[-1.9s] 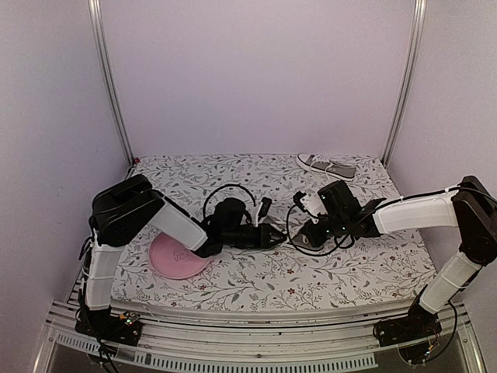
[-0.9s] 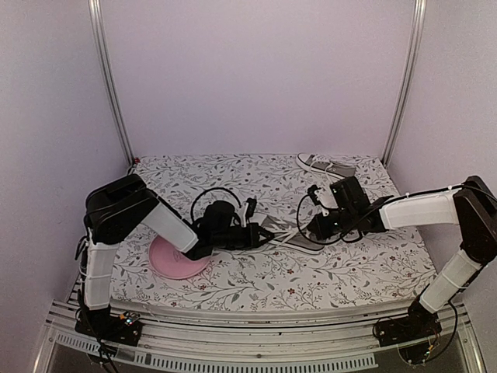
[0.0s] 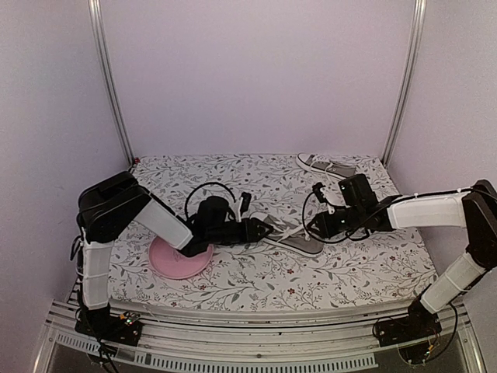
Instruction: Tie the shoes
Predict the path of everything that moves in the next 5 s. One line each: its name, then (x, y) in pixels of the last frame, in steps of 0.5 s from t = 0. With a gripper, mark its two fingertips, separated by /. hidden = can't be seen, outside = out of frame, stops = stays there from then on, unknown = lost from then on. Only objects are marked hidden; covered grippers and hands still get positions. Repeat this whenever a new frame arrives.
robot's left gripper: (263, 230)/(271, 229) (258, 233)/(270, 229) (268, 225)/(279, 221) (256, 229)/(263, 226) (264, 232)/(270, 228) stops
robot's right gripper: (308, 227)/(316, 224) (311, 222)/(327, 218) (309, 246)/(321, 245) (293, 243)/(301, 242) (286, 241)/(292, 240) (284, 242)/(288, 242) (283, 245)/(286, 245) (287, 246)/(288, 246) (290, 249)/(294, 249) (285, 241)/(289, 241) (281, 243)/(284, 243)

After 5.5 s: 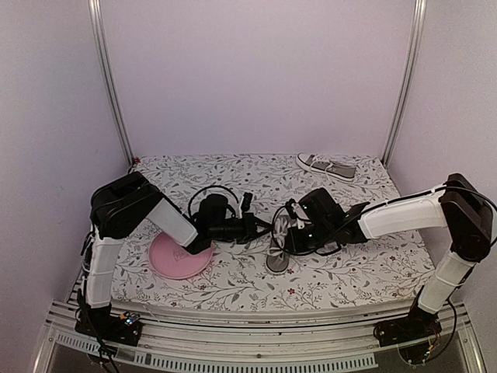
robot's left gripper: (272, 228)/(272, 228) (268, 231)/(268, 231) (257, 236)/(264, 230) (265, 223)/(272, 217) (267, 229)/(273, 223) (272, 229)/(273, 229) (269, 229)/(269, 229) (267, 228)/(271, 224) (271, 231)/(275, 227) (275, 231)/(275, 231) (271, 226)/(271, 226)
robot's right gripper: (283, 245)/(284, 245) (297, 259)/(298, 259) (292, 255)/(304, 254) (278, 237)/(291, 236) (273, 241)/(283, 240) (279, 242)/(281, 242) (283, 246)/(284, 246) (283, 246)/(284, 246) (283, 246)/(284, 246) (284, 247)/(285, 247) (286, 250)/(287, 250)

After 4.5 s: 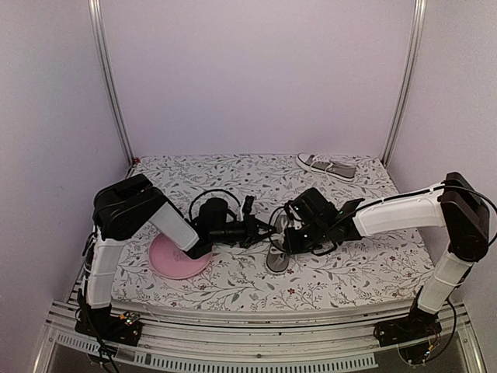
robot's left gripper: (275, 231)/(275, 231) (270, 226)/(270, 226) (268, 228)/(268, 228) (267, 228)/(267, 228) (266, 228)/(267, 228) (260, 225)/(269, 220) (259, 227)/(268, 224) (265, 245)/(271, 242) (268, 240)/(273, 237) (271, 237)/(271, 237) (262, 235)/(263, 235)
robot's right gripper: (284, 247)/(285, 247) (286, 250)/(287, 250) (287, 251)/(288, 251) (288, 252)/(289, 252) (290, 252)/(291, 252) (284, 255)/(295, 253) (296, 240)/(310, 239) (292, 249)/(300, 248) (292, 250)/(296, 250) (294, 250)/(294, 250) (298, 254)/(299, 254)

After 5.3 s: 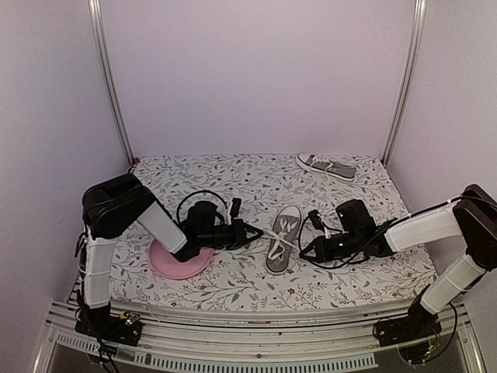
gray sneaker with white laces: (283, 239) (282, 238) (280, 236) (278, 233) (238, 193) (224, 184) stops
gray sneaker with white laces: (326, 167) (326, 167) (326, 167) (326, 167) (326, 167) (326, 167) (322, 169) (301, 170) (256, 183) (275, 219) (281, 228)
robot's left gripper: (261, 233)/(261, 233) (257, 236)/(269, 230) (275, 241)/(290, 239) (279, 236)/(280, 236) (234, 183)/(235, 183) (214, 177)/(230, 174) (182, 167)/(200, 162) (169, 188)/(188, 182) (164, 197)/(183, 191) (164, 200)/(182, 193) (175, 208)/(194, 201)
robot's right gripper: (301, 255)/(301, 255) (304, 242)/(318, 243) (320, 228)/(339, 230) (330, 214)/(353, 219) (339, 163)/(360, 166) (341, 162)/(360, 159) (341, 170)/(343, 169) (324, 159)/(326, 158) (261, 175)/(263, 175) (297, 226)/(299, 226) (282, 231)/(308, 232)

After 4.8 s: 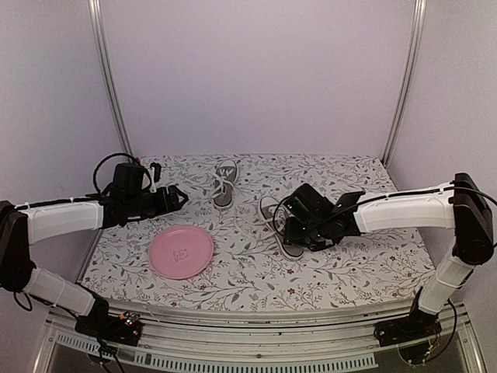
robot's left gripper: (169, 204)/(188, 198) (176, 214)/(194, 207) (170, 220)/(188, 212) (167, 224)/(185, 215) (167, 225)/(185, 216) (168, 225)/(186, 216) (167, 227)/(186, 218) (172, 232)/(191, 224) (217, 229)/(236, 224) (235, 226)/(252, 224) (242, 224)/(242, 224)
robot's right gripper: (283, 236)/(303, 239) (255, 210)/(276, 206) (232, 216)/(243, 212) (236, 223)/(246, 217) (238, 214)/(245, 210) (236, 220)/(244, 215) (232, 220)/(239, 216) (238, 212)/(239, 212) (297, 167)/(298, 167) (324, 205)/(325, 205) (325, 229)/(325, 229)

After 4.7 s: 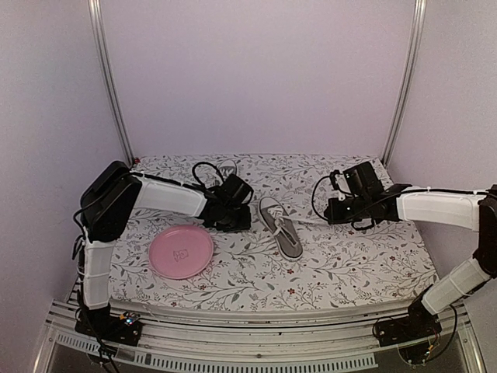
robot's left gripper: (238, 226)/(248, 224) (242, 222)/(242, 222) (240, 206)/(240, 206) (250, 199)/(251, 199) (210, 208)/(230, 205) (180, 209)/(201, 204) (177, 214)/(197, 209) (175, 217)/(194, 211) (180, 216)/(198, 211) (232, 202)/(247, 203) (230, 210)/(246, 207)
robot's right gripper: (325, 213)/(326, 213) (313, 250)/(314, 250) (289, 260)/(290, 260) (309, 228)/(309, 228) (312, 213)/(331, 213) (241, 206)/(256, 204) (235, 225)/(246, 223) (232, 226)/(241, 222) (244, 225)/(245, 225) (265, 173)/(266, 173) (261, 185)/(271, 184)

